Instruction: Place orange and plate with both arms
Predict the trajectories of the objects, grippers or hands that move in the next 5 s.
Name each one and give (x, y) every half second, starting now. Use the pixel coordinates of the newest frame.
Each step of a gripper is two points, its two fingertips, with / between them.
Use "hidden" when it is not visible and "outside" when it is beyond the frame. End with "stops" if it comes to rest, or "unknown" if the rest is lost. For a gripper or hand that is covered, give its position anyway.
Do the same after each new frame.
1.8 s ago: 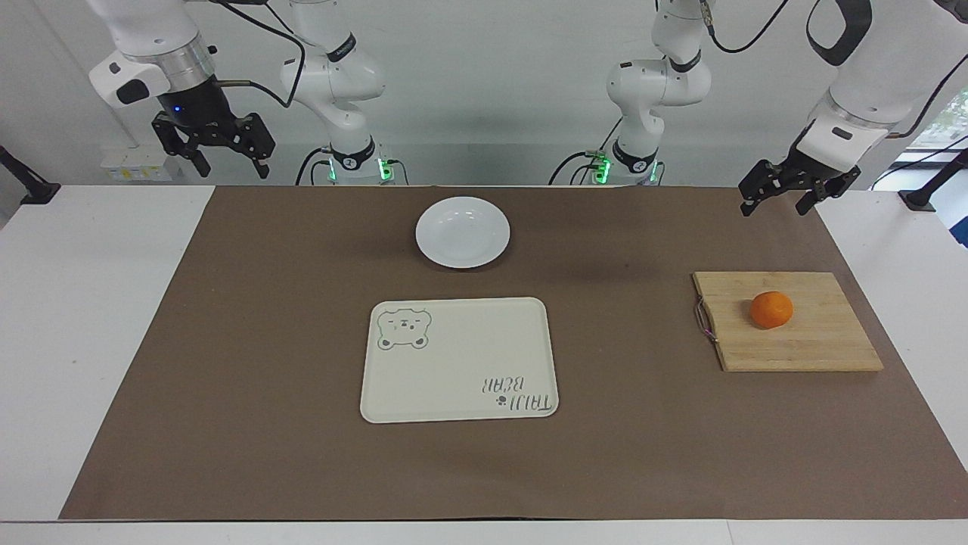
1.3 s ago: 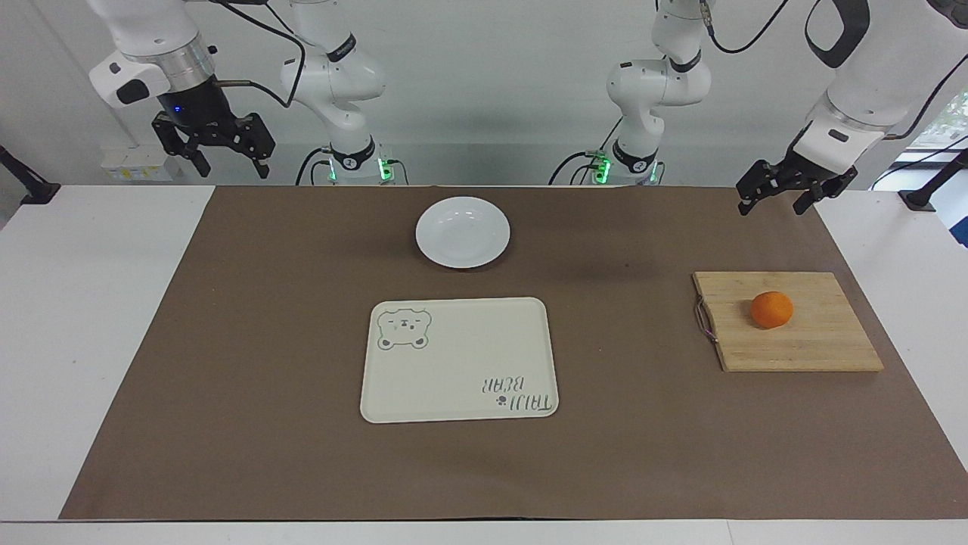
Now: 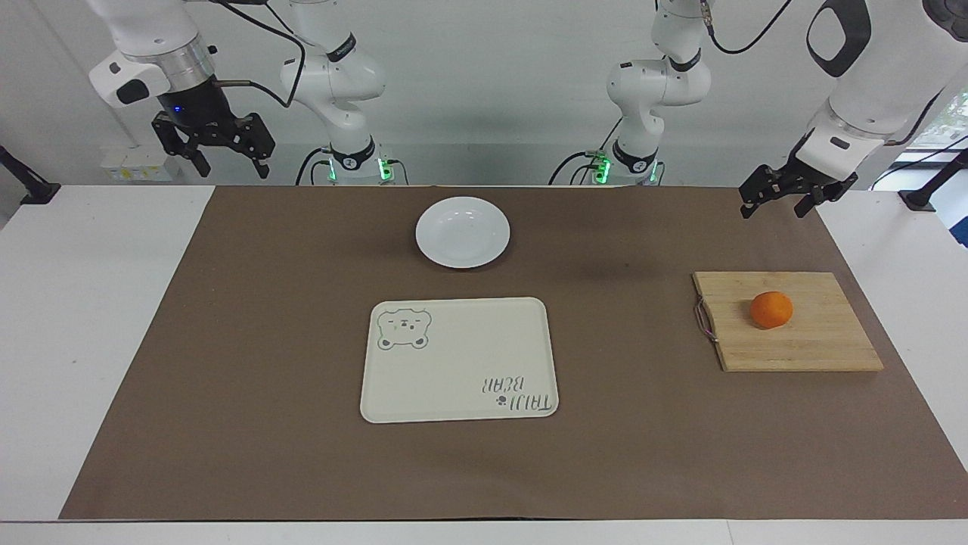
orange: (771, 309) (771, 309) (771, 309) (771, 309) (771, 309) (771, 309) (771, 309) (771, 309) (771, 309) (782, 301) (781, 276)
robot's left gripper: (750, 214)/(800, 212) (774, 229)/(823, 229) (772, 263)/(820, 264) (772, 296)/(818, 299) (770, 302)/(813, 305) (759, 307)/(800, 309) (754, 312)/(794, 314) (751, 312)/(791, 314) (753, 313)/(784, 314) (761, 305)/(792, 305) (756, 282)/(790, 279)

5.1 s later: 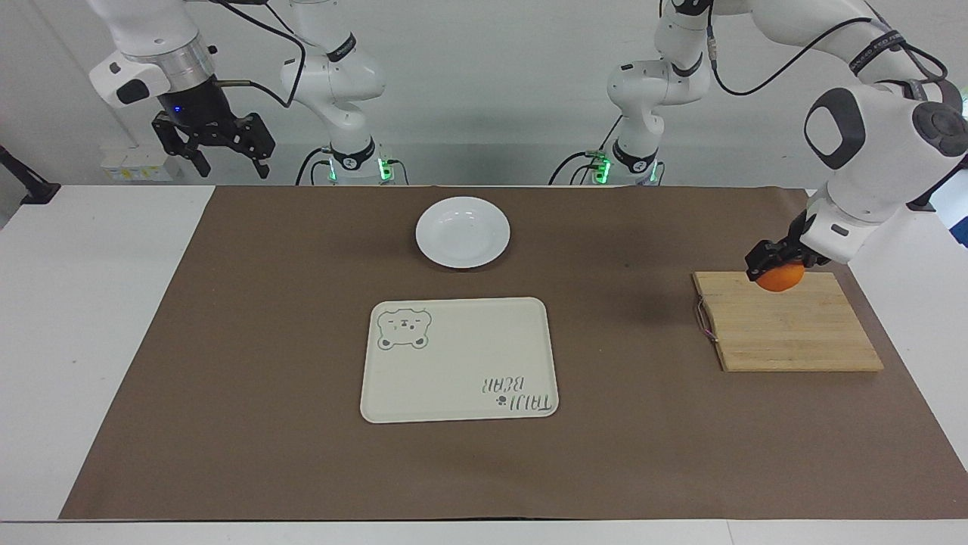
orange: (780, 271) (775, 236) (719, 239) (660, 242) (586, 242) (516, 241) (482, 235) (470, 238) stops
robot's left gripper: (754, 276)/(789, 272) (754, 238)/(791, 235) (709, 240)/(747, 241) (638, 245)/(675, 251) (561, 248)/(595, 251) (499, 247)/(530, 247) (462, 240)/(491, 239) (452, 243)/(483, 240) (457, 244)/(494, 239) (531, 255)/(573, 251) (623, 260)/(669, 255)
robot's right gripper: (208, 172)/(263, 175) (208, 172)/(263, 175) (208, 172)/(263, 175) (208, 172)/(263, 175) (208, 172)/(263, 175) (208, 172)/(263, 175) (208, 172)/(263, 175) (213, 172)/(268, 174) (242, 182)/(293, 179) (312, 215)/(351, 203) (362, 231)/(390, 216)

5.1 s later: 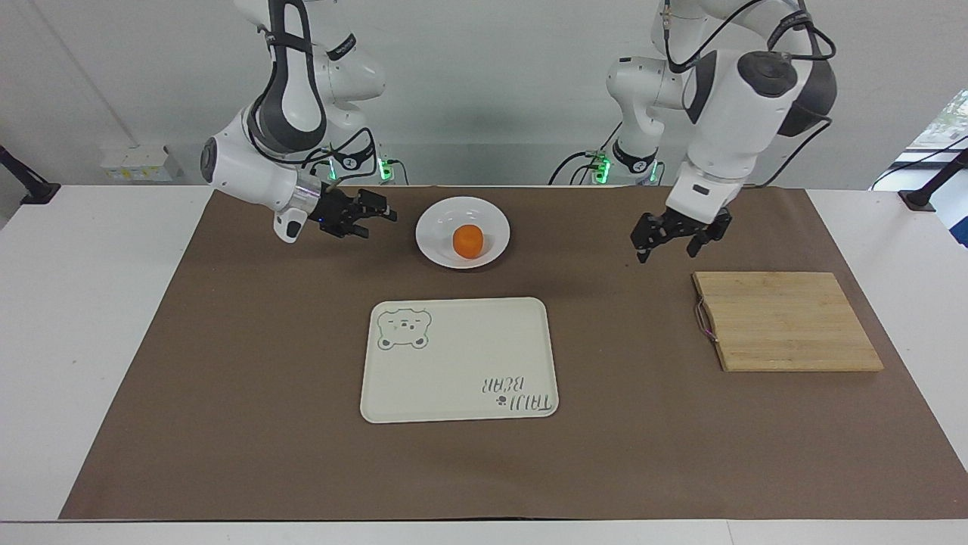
orange: (467, 241) (467, 241) (467, 241) (467, 241) (469, 240) (472, 243) (476, 251) (475, 289) (471, 341) (474, 354) (469, 359)
white plate: (463, 232) (463, 232) (463, 232) (463, 232) (464, 232) (465, 236) (470, 242) (469, 277) (466, 328) (468, 340) (463, 345)
robot's left gripper: (643, 260)/(688, 254) (737, 254)/(786, 252) (750, 228)/(799, 226) (749, 211)/(799, 210) stops
robot's right gripper: (368, 234)/(395, 218) (399, 238)/(421, 223) (415, 237)/(434, 223) (423, 233)/(439, 222) (435, 230)/(437, 228) (434, 238)/(435, 237) (440, 243)/(441, 242) (437, 271)/(438, 270) (431, 322)/(432, 322) (434, 331)/(435, 331) (430, 335)/(432, 335)

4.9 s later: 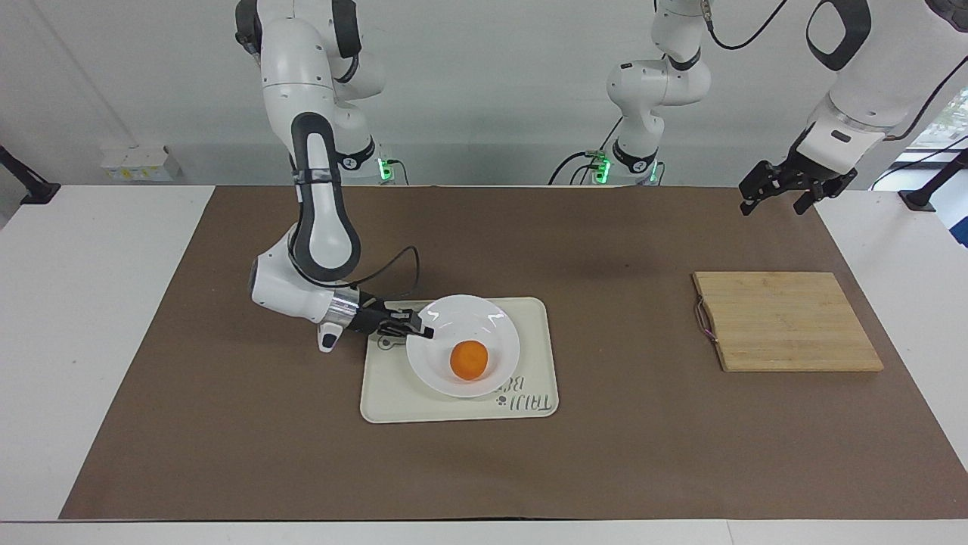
robot's right gripper: (430, 335)/(431, 335) (412, 335)/(430, 329) (342, 327)/(379, 315) (290, 281)/(335, 278) (231, 228)/(279, 232) (204, 176)/(257, 180) (206, 148)/(261, 152) (209, 161)/(264, 163) stops

